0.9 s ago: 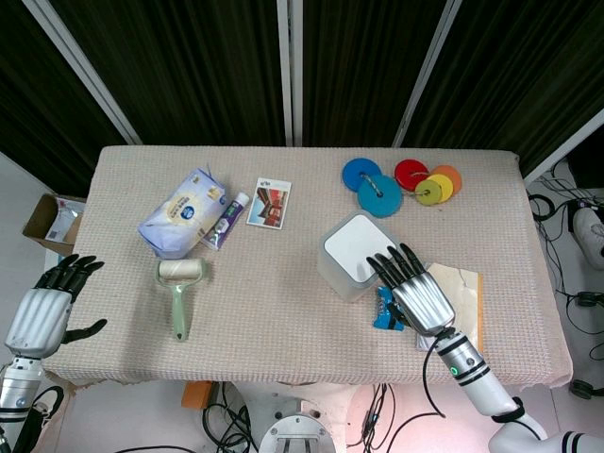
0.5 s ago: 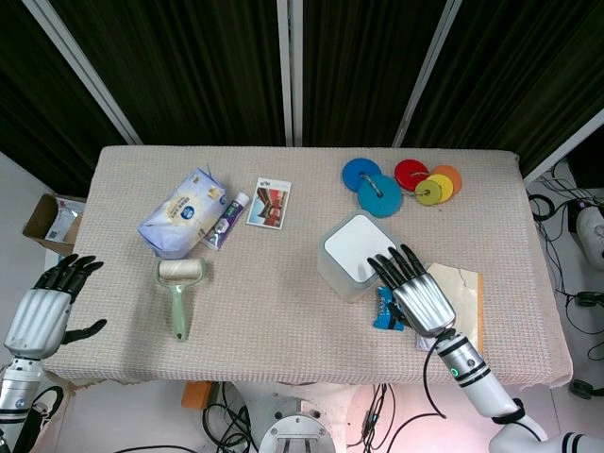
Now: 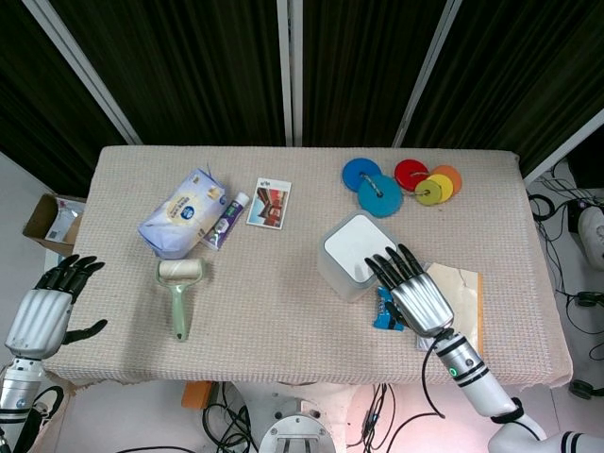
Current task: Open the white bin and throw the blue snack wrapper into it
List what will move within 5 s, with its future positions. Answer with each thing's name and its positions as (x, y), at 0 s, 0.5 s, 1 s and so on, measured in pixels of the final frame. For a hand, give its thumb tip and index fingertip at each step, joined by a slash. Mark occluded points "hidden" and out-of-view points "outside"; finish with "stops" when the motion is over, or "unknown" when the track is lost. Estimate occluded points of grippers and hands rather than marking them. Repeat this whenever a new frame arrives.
blue snack wrapper: (390, 309) (390, 309) (390, 309) (390, 309) (390, 309) (390, 309) (390, 310) (396, 310) (409, 293) (384, 257) (366, 256)
white bin lid: (360, 247) (360, 247) (350, 233) (343, 221) stops
right robot hand: (386, 303)/(365, 259) (382, 305)/(361, 261) (393, 298)/(377, 255) (404, 298)/(391, 255) (410, 323)/(394, 278) (394, 326)/(376, 285) (389, 326)/(373, 289) (390, 320)/(384, 302) (403, 301)/(400, 285) (378, 264)/(377, 249) (374, 275)/(366, 223)

